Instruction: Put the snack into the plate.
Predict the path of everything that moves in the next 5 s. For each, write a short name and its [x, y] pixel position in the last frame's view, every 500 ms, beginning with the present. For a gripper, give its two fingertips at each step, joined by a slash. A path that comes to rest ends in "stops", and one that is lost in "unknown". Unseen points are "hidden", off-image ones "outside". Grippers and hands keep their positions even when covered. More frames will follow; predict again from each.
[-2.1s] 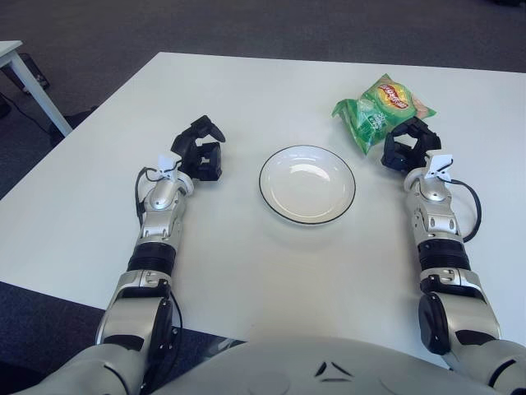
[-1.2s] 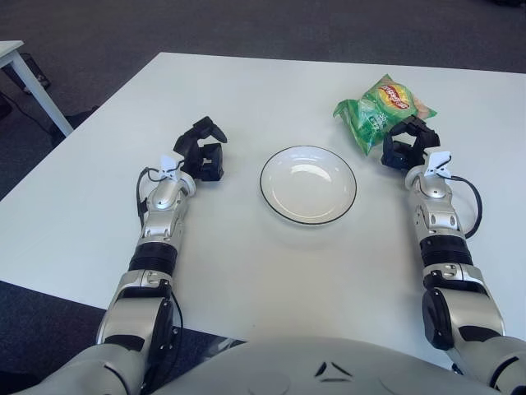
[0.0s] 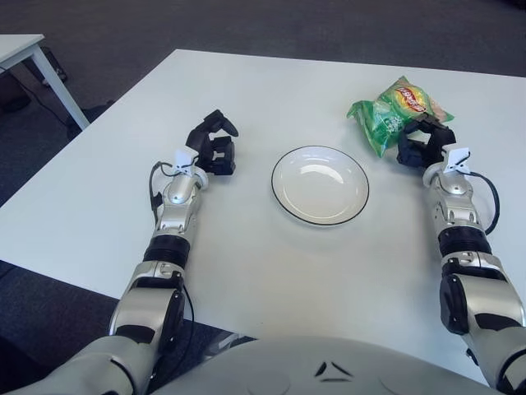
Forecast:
right gripper: [402, 134]/[405, 130] [404, 137]/[407, 134] [423, 123]/[424, 119] [433, 108]/[436, 104] [428, 98]/[434, 91] [419, 97]/[424, 75] [409, 96]/[414, 60] [402, 109]/[390, 56] [396, 119]/[374, 59] [390, 127]/[371, 73] [385, 134]/[367, 86]

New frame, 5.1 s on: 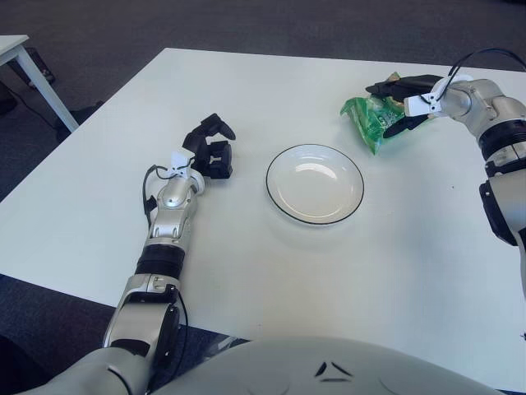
green Lay's chip bag: [390, 111] [400, 109] [405, 111] [406, 112] [407, 112] [408, 110] [411, 108] [402, 78] [391, 54] [363, 77] [338, 105]
right gripper: [384, 136]/[367, 89] [390, 137]/[381, 92] [392, 139]/[388, 94] [393, 143]/[392, 99] [394, 142]/[395, 100] [398, 137]/[400, 97] [407, 128]/[408, 88] [408, 102]/[403, 56] [406, 85]/[396, 26] [385, 105]/[364, 49] [366, 127]/[334, 75]

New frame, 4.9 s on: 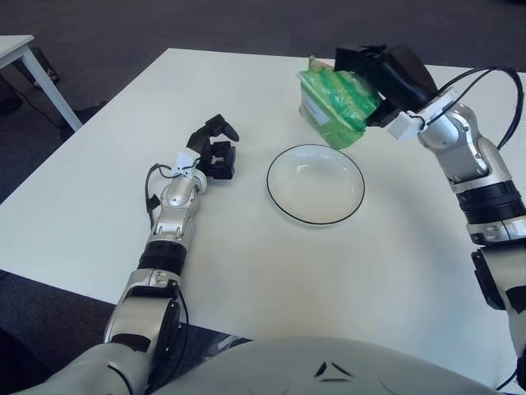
green Lay's chip bag: [339, 101] [333, 122] [326, 143] [319, 165] [322, 175] [326, 186] [327, 190] stops
left gripper: [233, 145]/[238, 141] [230, 145]/[236, 141] [227, 146]/[233, 142] [224, 146]/[230, 142] [222, 146]/[228, 142] stops
right gripper: [367, 123]/[336, 71] [363, 139]/[323, 94] [359, 155]/[310, 116] [356, 171]/[298, 139] [360, 183]/[299, 151] [365, 195]/[300, 162] [367, 197]/[300, 164] [369, 193]/[302, 159] [372, 185]/[307, 148] [382, 163]/[320, 121] [396, 151]/[335, 110]

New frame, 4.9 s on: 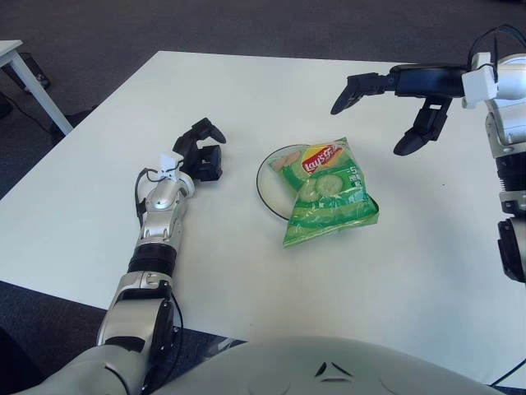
right gripper: [395, 153]/[332, 114] [387, 138]/[346, 100] [372, 124]/[362, 98] [378, 120]/[378, 108] [388, 127]/[390, 120] [387, 131]/[389, 127] [388, 136]/[390, 132] [402, 130]/[405, 128] [401, 125]/[406, 123] [393, 129]/[397, 126] [388, 136]/[392, 131]

